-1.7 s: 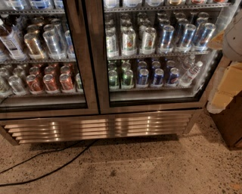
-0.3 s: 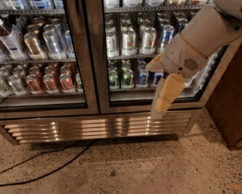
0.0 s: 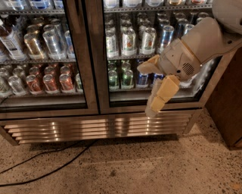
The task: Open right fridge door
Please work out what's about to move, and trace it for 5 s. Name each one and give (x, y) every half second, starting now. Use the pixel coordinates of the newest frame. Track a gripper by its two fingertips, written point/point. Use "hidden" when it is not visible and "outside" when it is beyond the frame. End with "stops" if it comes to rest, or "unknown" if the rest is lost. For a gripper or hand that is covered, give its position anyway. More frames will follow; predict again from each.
steel-framed glass fridge door: (160, 51) (160, 51) (160, 51) (160, 51) (160, 51) (160, 51) (160, 51) (160, 51) (160, 51) (160, 51) (169, 56)
robot gripper: (138, 68)/(149, 115) (145, 64)/(157, 111) (143, 58)/(157, 106) (137, 51)/(154, 100) (131, 44)/(150, 95) (122, 37)/(143, 93) (124, 33)/(136, 92) (129, 31)/(130, 93) (130, 29)/(125, 92) (132, 21)/(123, 70) (132, 19)/(122, 63)

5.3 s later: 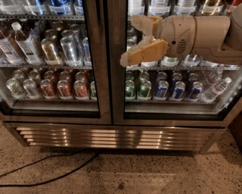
steel-framed glass fridge door: (178, 60) (178, 65) (178, 68) (186, 72) (193, 75) (193, 75) (193, 75) (192, 74) (190, 70) (188, 66) (185, 63)
robot gripper: (131, 19)/(122, 63) (130, 20)/(121, 63) (129, 23)/(123, 63) (133, 24)/(126, 64) (138, 25)/(129, 65) (138, 25)/(126, 56) (138, 25)/(123, 47) (137, 25)/(121, 41) (135, 25)/(121, 39) (135, 26)/(122, 38) (137, 25)/(124, 37)

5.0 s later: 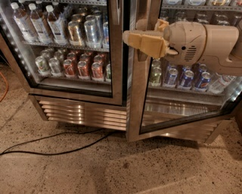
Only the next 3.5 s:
steel-framed glass fridge door: (185, 63) (153, 63) (127, 66) (127, 66) (126, 66) (127, 66) (132, 68) (137, 70)
robot gripper: (137, 25)/(124, 37) (119, 37)/(117, 43) (119, 37)/(117, 42) (117, 60)/(116, 64) (115, 82)/(114, 86) (114, 98)/(112, 101) (110, 116)/(109, 120) (107, 135)/(106, 139)

